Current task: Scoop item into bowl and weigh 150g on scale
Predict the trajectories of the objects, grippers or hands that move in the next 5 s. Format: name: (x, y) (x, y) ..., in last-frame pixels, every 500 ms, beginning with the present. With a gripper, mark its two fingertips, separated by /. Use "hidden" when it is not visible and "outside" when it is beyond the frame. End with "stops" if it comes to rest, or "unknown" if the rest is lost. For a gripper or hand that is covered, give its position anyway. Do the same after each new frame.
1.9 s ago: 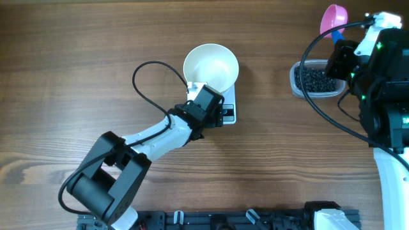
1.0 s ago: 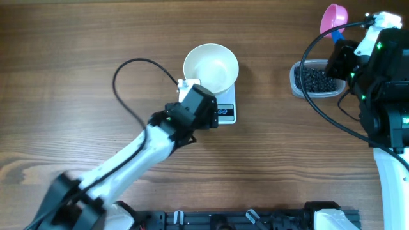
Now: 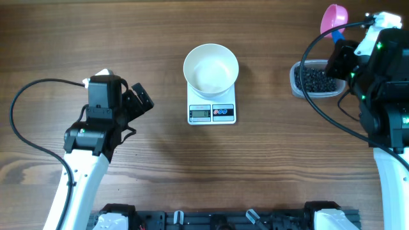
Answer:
pink scoop with blue handle: (335, 25) (343, 18) (351, 12) (355, 15) (355, 25) (368, 24) (362, 15) (356, 11) (351, 14) (347, 18) (343, 25)
robot's left gripper: (116, 108)/(145, 92) (116, 108)/(145, 92) (116, 108)/(145, 92) (116, 108)/(145, 92) (116, 108)/(145, 92) (116, 108)/(145, 92) (116, 108)/(145, 92) (116, 108)/(145, 92) (117, 107)/(145, 91) (130, 100)/(161, 98) (161, 103)/(189, 115)
robot's right gripper: (340, 43)/(342, 43) (353, 29)/(356, 29) (355, 23)/(358, 23) (350, 40)/(352, 41) (352, 40)/(353, 42) (369, 41)/(370, 42) (370, 30)/(373, 30) (356, 25)/(358, 25) (352, 31)/(354, 31) (351, 29)/(353, 30) (345, 37)/(347, 38)

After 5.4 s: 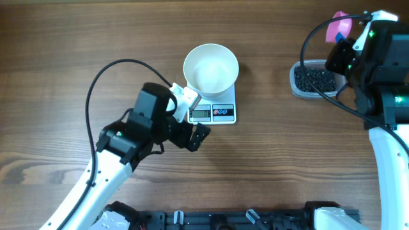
pink scoop with blue handle: (339, 30) (336, 36) (334, 41) (334, 41) (333, 42) (333, 43) (334, 42) (334, 41) (334, 42) (333, 42) (332, 48)
robot's left gripper: (183, 113)/(209, 130) (175, 111)/(204, 125) (175, 107)/(204, 121) (173, 104)/(203, 116) (172, 108)/(202, 119) (176, 103)/(205, 115) (174, 97)/(204, 109) (176, 99)/(205, 113) stops
robot's right gripper: (341, 46)/(343, 46) (337, 55)/(339, 55) (337, 53)/(339, 53) (337, 53)/(339, 53) (337, 53)/(339, 53) (337, 56)/(338, 57) (337, 54)/(339, 54) (337, 53)/(339, 54) (337, 54)/(339, 54) (337, 54)/(339, 54) (335, 64)/(337, 64)

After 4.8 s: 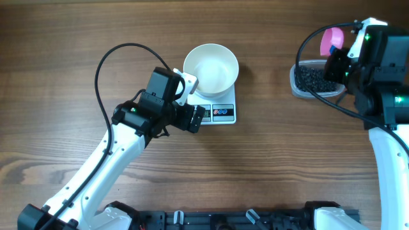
pink scoop with blue handle: (332, 43) (333, 55) (333, 64) (333, 70) (331, 75) (326, 78) (322, 80) (322, 80) stops
robot's right gripper: (336, 57)/(338, 57) (337, 68)/(339, 68) (333, 74)/(335, 73) (342, 78)/(343, 78) (339, 79)/(341, 79) (334, 82)/(335, 82) (324, 85)/(326, 85) (328, 85)/(330, 85) (326, 85)/(328, 85) stops

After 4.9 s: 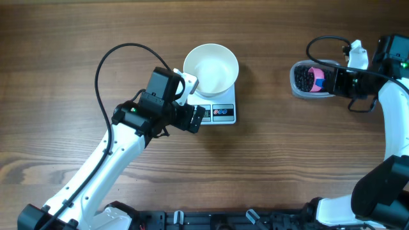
robot's right gripper: (324, 84)/(326, 84) (324, 83)/(326, 83) (331, 86)/(332, 86) (326, 83)/(328, 83) (328, 83)/(329, 84) (329, 83)/(330, 84) (330, 84)/(331, 85) (334, 85)/(335, 85) stops

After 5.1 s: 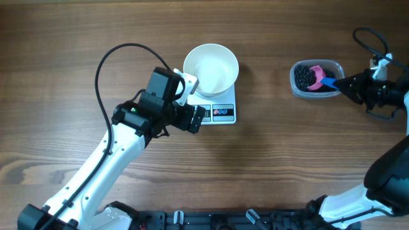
pink scoop with blue handle: (320, 79) (321, 79) (322, 77) (324, 73) (326, 63) (307, 58) (274, 60) (241, 62) (226, 60) (223, 57) (223, 55)
robot's right gripper: (336, 84)/(336, 85) (340, 86)/(341, 87) (340, 84)/(341, 85) (347, 83)/(347, 84) (350, 76)/(350, 77) (334, 67)/(333, 68) (286, 64)/(286, 65) (259, 67)/(259, 68) (242, 64)/(243, 64) (243, 62)/(244, 61) (239, 63)/(240, 63)

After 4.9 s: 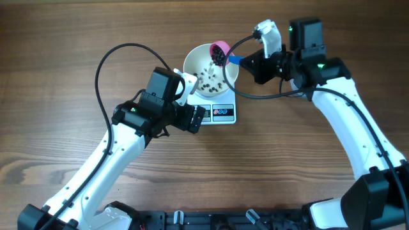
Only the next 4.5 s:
pink scoop with blue handle: (224, 55) (221, 55) (223, 52) (222, 52) (222, 52) (258, 35) (330, 66) (333, 71) (328, 76) (323, 77)
robot's right gripper: (241, 62)/(243, 61) (239, 63)/(240, 62) (244, 59)/(245, 58) (236, 63)/(238, 62) (237, 62)/(238, 61) (278, 46)/(280, 46) (337, 75)/(339, 75) (338, 79)/(340, 78) (335, 82)/(336, 82) (321, 85)/(322, 85)

